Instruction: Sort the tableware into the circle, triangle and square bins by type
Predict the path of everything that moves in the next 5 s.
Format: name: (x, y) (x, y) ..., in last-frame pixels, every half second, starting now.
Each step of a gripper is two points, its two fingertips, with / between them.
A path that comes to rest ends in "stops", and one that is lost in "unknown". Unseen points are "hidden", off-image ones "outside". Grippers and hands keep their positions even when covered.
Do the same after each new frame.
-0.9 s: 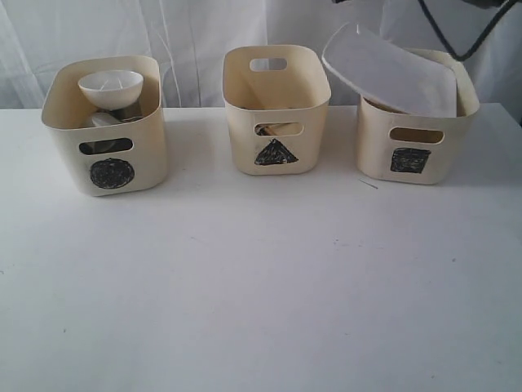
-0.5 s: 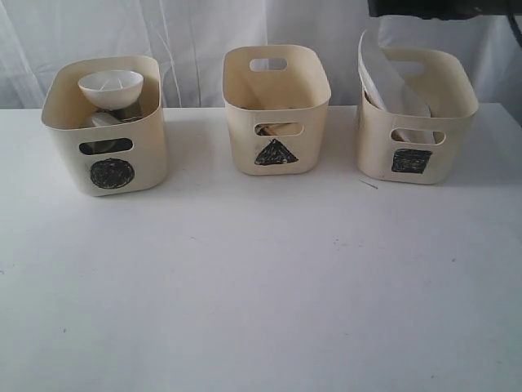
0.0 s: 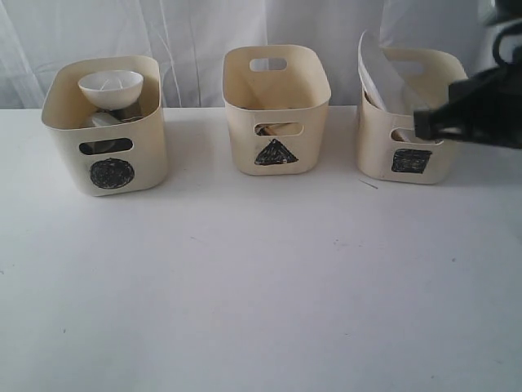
robot's right gripper: (454, 88)/(456, 87) (511, 193)/(511, 193) outside outside outside outside outside outside stops

